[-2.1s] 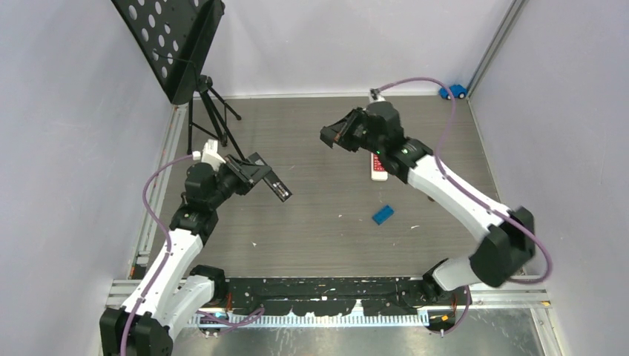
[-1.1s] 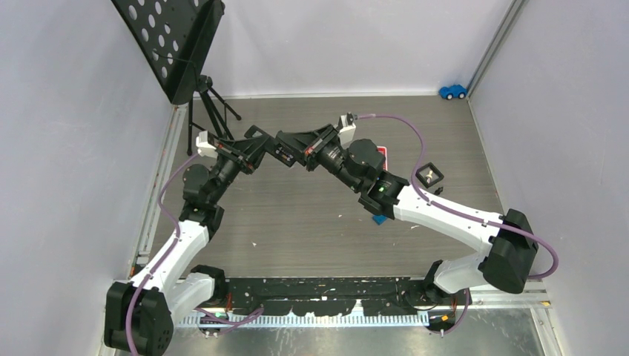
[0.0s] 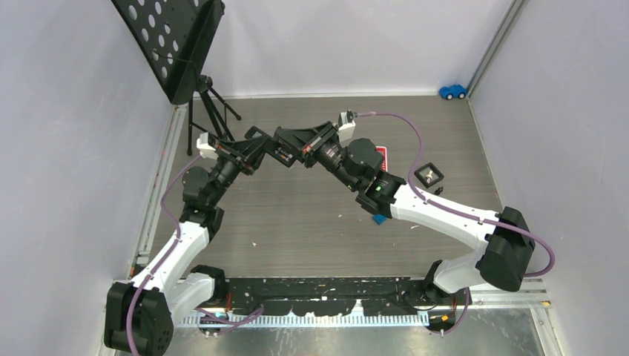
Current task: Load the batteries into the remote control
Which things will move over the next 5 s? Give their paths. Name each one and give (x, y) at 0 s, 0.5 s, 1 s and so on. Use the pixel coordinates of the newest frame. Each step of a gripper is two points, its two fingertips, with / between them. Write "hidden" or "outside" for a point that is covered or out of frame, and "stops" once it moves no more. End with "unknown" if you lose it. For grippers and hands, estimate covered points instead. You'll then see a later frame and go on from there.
black remote control: (270, 147) (270, 147) (269, 147) (270, 149) (272, 152) (273, 155) (273, 155) (274, 155) (276, 158) (277, 156) (270, 151)
robot's left gripper: (269, 138)/(268, 136) (269, 139)/(268, 137) (268, 139)/(266, 136) (267, 139)/(265, 137) (270, 145)/(269, 142) (271, 149)/(270, 146) (271, 149)/(270, 146) (271, 149)/(270, 146) (274, 152)/(273, 149) (275, 148)/(275, 145) (275, 143)/(274, 140)
robot's right gripper: (277, 133)/(277, 133) (276, 134)/(276, 134) (285, 144)/(285, 146) (287, 148)/(288, 150) (292, 152)/(294, 156) (294, 156)/(296, 160) (295, 159)/(297, 165) (295, 163)/(299, 170) (286, 167)/(292, 175) (283, 163)/(286, 166) (282, 160)/(283, 162)

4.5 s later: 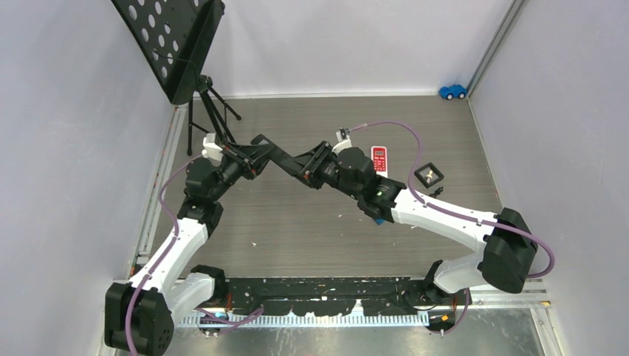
black remote control: (277, 155) (270, 150) (263, 146) (268, 154) (286, 178) (287, 184) (289, 181) (307, 174) (336, 169) (350, 170) (354, 170)
robot's left gripper: (275, 148)/(275, 145) (274, 142)/(273, 140) (265, 141)/(264, 140) (264, 143)/(264, 141) (288, 168)/(288, 167) (291, 174)/(291, 173) (289, 172)/(289, 172) (263, 170)/(279, 167) (246, 185)/(270, 179) (252, 188)/(274, 184) (235, 201)/(263, 194)
robot's right gripper: (284, 162)/(286, 166) (281, 159)/(282, 162) (272, 157)/(272, 159) (273, 158)/(274, 160) (296, 182)/(302, 183) (291, 197)/(296, 194) (284, 193)/(284, 193) (308, 175)/(310, 175) (336, 177)/(339, 176) (352, 175)/(355, 175) (345, 179)/(363, 176)

